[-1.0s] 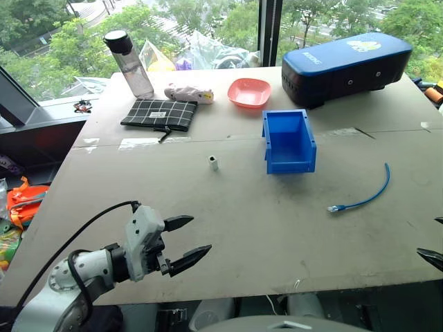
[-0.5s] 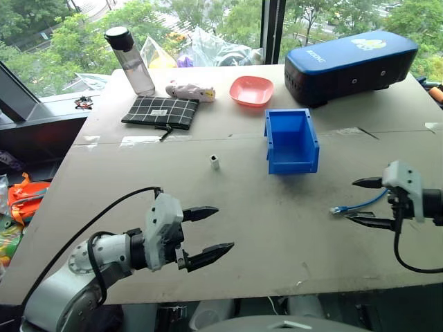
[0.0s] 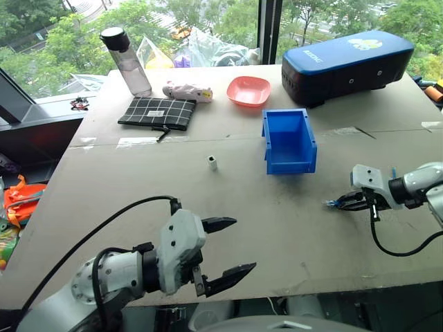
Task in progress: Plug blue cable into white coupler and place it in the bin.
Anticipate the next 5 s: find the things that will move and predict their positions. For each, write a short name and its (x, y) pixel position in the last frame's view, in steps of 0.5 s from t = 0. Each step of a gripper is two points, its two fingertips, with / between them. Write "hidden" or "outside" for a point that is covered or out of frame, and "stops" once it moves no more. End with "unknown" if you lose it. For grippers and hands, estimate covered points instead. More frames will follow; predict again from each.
blue network cable: (371, 198) (334, 205) (307, 199) (307, 199) (309, 205) (322, 195) (335, 185) (342, 180) (339, 173) (340, 168) (329, 154)
white coupler: (213, 163) (213, 163) (213, 163) (213, 163) (213, 163) (213, 163) (213, 163) (213, 163) (213, 163) (222, 170) (253, 196)
left gripper: (237, 221)/(257, 264) (225, 208)/(245, 242) (233, 199)/(244, 231) (260, 194)/(271, 221) (270, 215)/(272, 220) (277, 208)/(279, 213) (283, 201)/(285, 206) (242, 176)/(253, 194) (198, 150)/(214, 164) (223, 169)/(227, 175) (254, 191)/(257, 202)
right gripper: (335, 202)/(335, 207) (299, 208)/(300, 220) (276, 198)/(278, 223) (327, 221)/(319, 250) (321, 219)/(307, 241) (306, 205)/(297, 220) (292, 192)/(287, 199) (289, 183)/(286, 187) (288, 175)/(285, 178) (285, 173)/(282, 177) (277, 173)/(273, 178)

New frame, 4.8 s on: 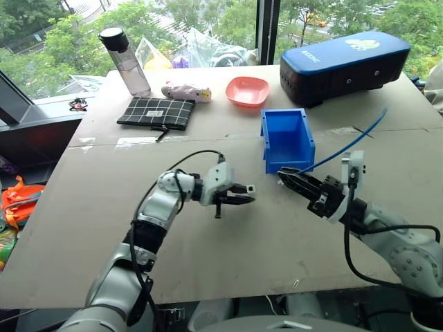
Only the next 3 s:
blue network cable: (338, 153) (313, 156) (290, 158) (274, 158) (296, 114) (305, 100) (290, 126)
white coupler: (251, 193) (257, 201) (261, 206) (260, 208) (272, 162) (281, 139) (281, 156)
left gripper: (252, 189)/(255, 199) (258, 196)/(261, 206) (262, 202)/(266, 212) (260, 204)/(265, 214) (244, 187)/(255, 203) (231, 170)/(248, 190) (222, 174)/(240, 194)
right gripper: (281, 168)/(278, 173) (268, 182)/(265, 187) (258, 193)/(255, 199) (255, 195)/(253, 202) (269, 147)/(267, 152) (298, 111)/(289, 117) (331, 130)/(312, 145)

